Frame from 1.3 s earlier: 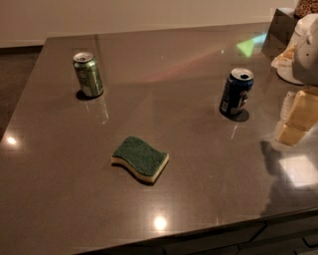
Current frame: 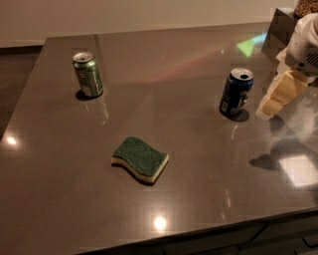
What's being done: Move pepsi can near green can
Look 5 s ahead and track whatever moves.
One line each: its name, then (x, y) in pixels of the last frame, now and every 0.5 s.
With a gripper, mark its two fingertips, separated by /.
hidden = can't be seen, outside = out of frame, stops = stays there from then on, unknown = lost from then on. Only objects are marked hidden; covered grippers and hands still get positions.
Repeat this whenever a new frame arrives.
blue pepsi can: (236, 93) (236, 93) (236, 93) (236, 92) (234, 91) (233, 90) (223, 83) (203, 72) (179, 67) (160, 72) (143, 73)
robot gripper with tan fingers: (261, 115)/(272, 88) (250, 108)/(262, 84) (240, 103)/(253, 81) (234, 100)/(246, 79) (231, 96)/(241, 77) (228, 92)/(237, 76) (217, 84)/(226, 69) (198, 74)/(207, 59) (174, 70)/(183, 54) (155, 74)/(164, 58) (138, 76)/(147, 60)

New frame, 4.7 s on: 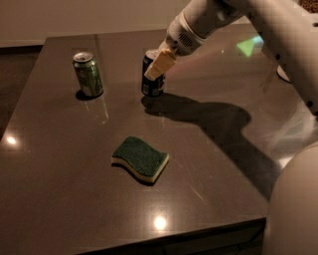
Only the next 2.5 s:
blue pepsi can: (154, 73) (137, 74) (123, 74) (106, 71) (101, 72) (102, 74)
robot gripper with tan fingers: (149, 76)/(158, 59) (132, 77)/(141, 60) (118, 78)/(127, 61) (100, 75)/(109, 58) (95, 76)/(103, 59) (96, 78)/(103, 61)

